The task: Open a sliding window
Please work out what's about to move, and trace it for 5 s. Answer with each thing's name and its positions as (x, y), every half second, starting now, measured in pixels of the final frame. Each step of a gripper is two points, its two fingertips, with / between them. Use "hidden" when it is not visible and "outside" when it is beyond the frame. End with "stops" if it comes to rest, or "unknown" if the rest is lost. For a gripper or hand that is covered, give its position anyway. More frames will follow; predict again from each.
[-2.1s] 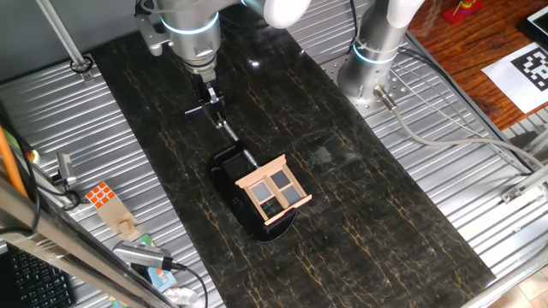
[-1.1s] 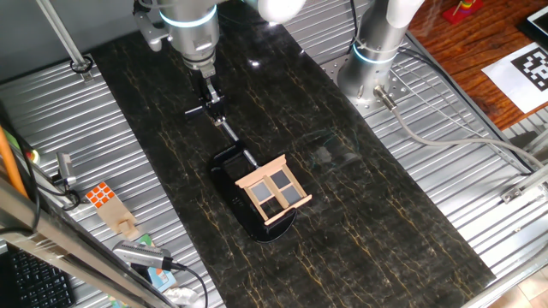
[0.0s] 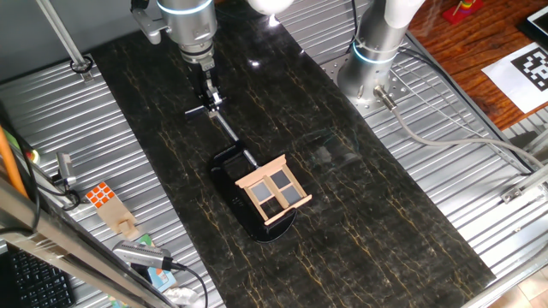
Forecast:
gripper: (211, 115)/(211, 115) (211, 115)/(211, 115) (211, 115)/(211, 115) (211, 115)/(211, 115) (211, 115)/(211, 115) (212, 118)/(212, 118) (217, 122)/(217, 122) (226, 134)/(226, 134) stops

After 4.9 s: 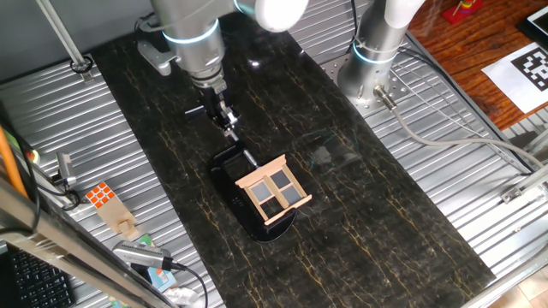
gripper: (226, 133)/(226, 133) (245, 144)/(245, 144) (262, 158)/(262, 158) (268, 171)/(268, 171) stops

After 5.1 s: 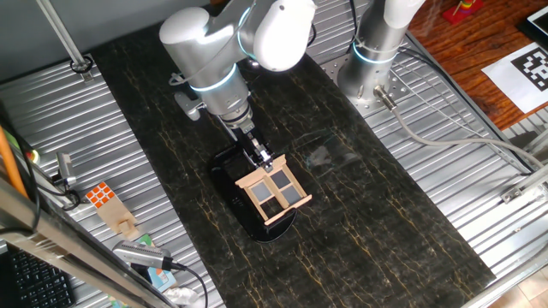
gripper: (269, 170)/(269, 170) (270, 171)/(270, 171) (273, 174)/(273, 174) (279, 177)/(279, 177) (284, 180)/(284, 180) (284, 179)/(284, 179) (283, 180)/(283, 180) (283, 179)/(283, 179) (284, 180)/(284, 180) (286, 182)/(286, 182) (288, 184)/(288, 184)

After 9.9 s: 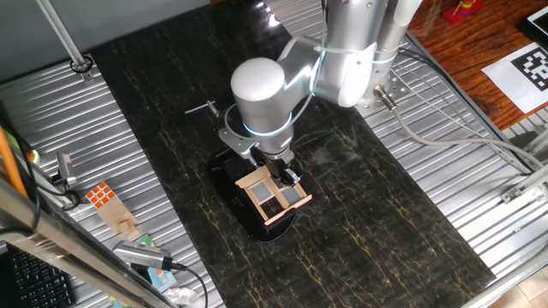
wood-framed sliding window pane: (281, 180) (281, 180) (281, 180) (281, 180) (281, 180) (283, 184) (285, 187) (287, 189) stops
gripper: (286, 186)/(286, 186) (286, 186)/(286, 186) (287, 186)/(287, 186) (287, 186)/(287, 186) (288, 187)/(288, 187) (292, 192)/(292, 192) (294, 194)/(294, 194) (296, 197)/(296, 197) (297, 199)/(297, 199) stops

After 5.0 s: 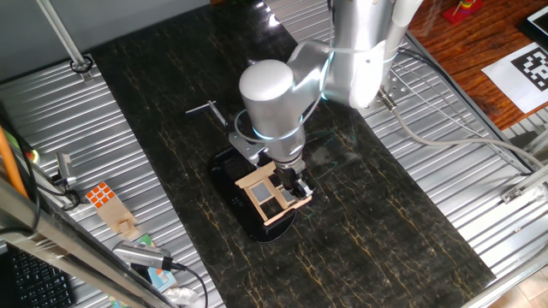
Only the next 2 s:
gripper: (300, 199)/(300, 199) (302, 195)/(302, 195) (306, 194)/(306, 194) (322, 196)/(322, 196) (329, 201)/(329, 201)

